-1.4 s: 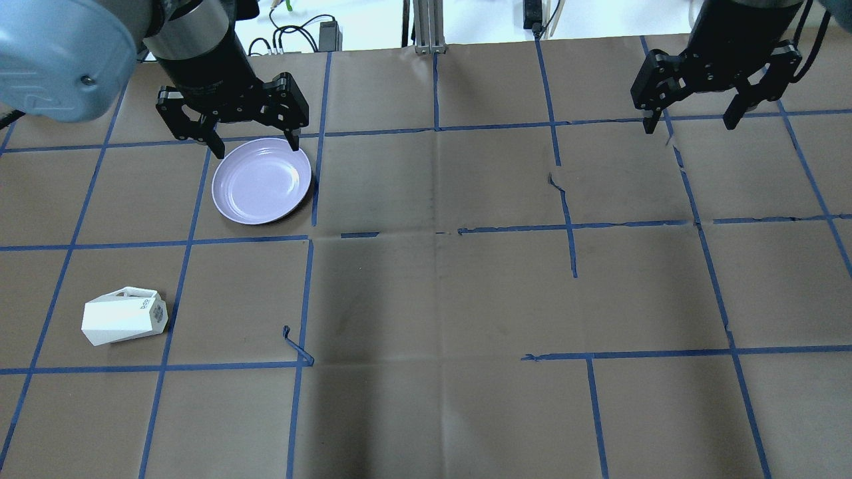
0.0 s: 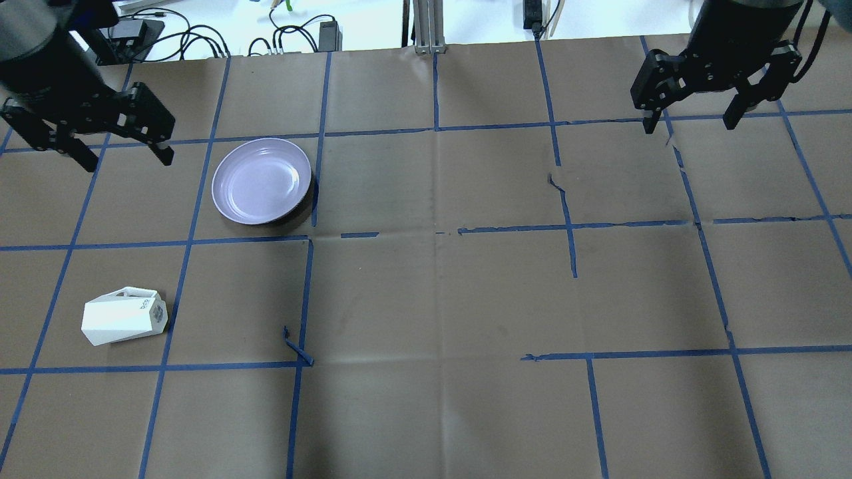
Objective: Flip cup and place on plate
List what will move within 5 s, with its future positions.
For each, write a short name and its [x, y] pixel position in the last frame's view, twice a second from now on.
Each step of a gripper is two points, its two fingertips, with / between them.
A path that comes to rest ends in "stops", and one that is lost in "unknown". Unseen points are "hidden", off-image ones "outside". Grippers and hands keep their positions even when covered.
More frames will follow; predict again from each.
white faceted cup: [124, 315] [124, 315] [124, 315] [124, 315] [124, 315] [124, 315] [124, 315] [124, 315] [123, 313] [116, 310] [70, 275]
robot's left gripper: [100, 169]/[171, 164] outside/[25, 208] outside outside [34, 288]/[39, 282] [80, 305]/[69, 300] [100, 310]/[79, 304] [102, 312]/[78, 305] [102, 310]/[96, 308] [90, 303]/[89, 303] [35, 265]/[34, 264]

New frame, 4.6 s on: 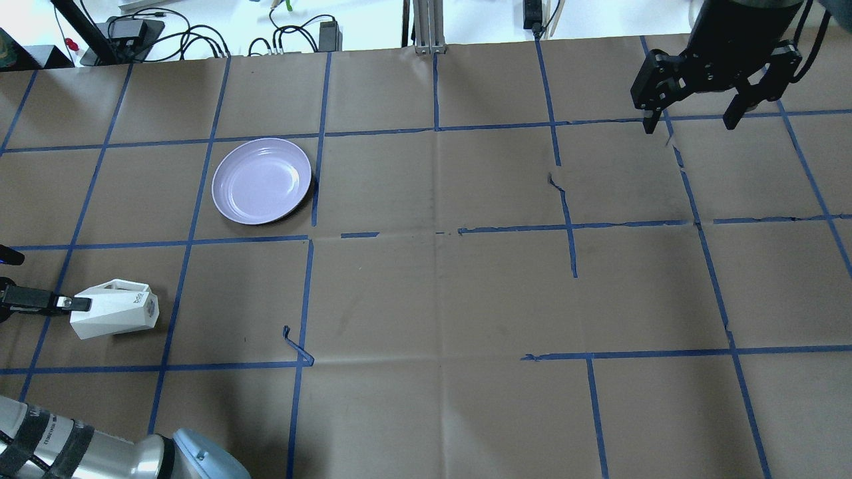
white faceted cup: [115, 309] [55, 263] [109, 215] [166, 167] [214, 135] [232, 155] [249, 176] [252, 184] [252, 184] [258, 182] [260, 181]
robot's left gripper: [79, 298]/[78, 297] [26, 249]/[25, 248] [65, 183]/[65, 181] [176, 131]/[178, 130] [237, 113]/[240, 113] [280, 150]/[282, 150] [280, 175]/[282, 175] [268, 174]/[270, 175] [263, 170]/[267, 170] [234, 144]/[266, 148] [208, 132]/[269, 133]

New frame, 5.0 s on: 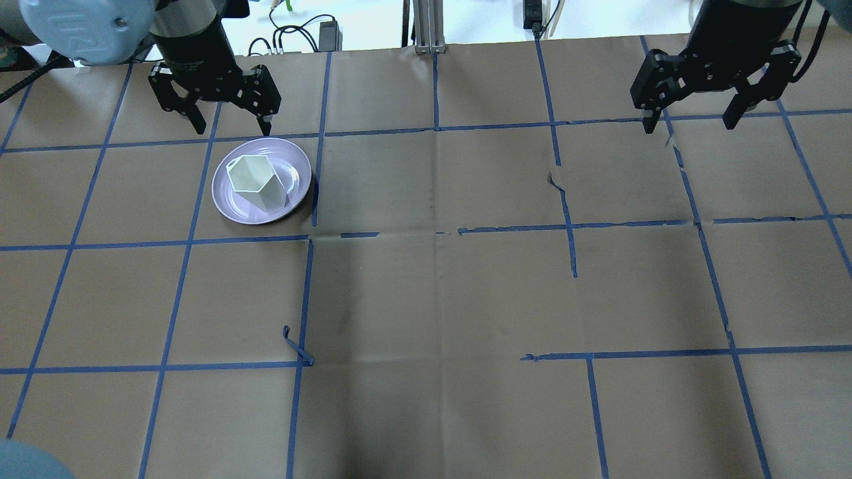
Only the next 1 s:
robot's left gripper: [207, 132]/[268, 134] [220, 137]/[287, 137] [222, 146]/[289, 145]

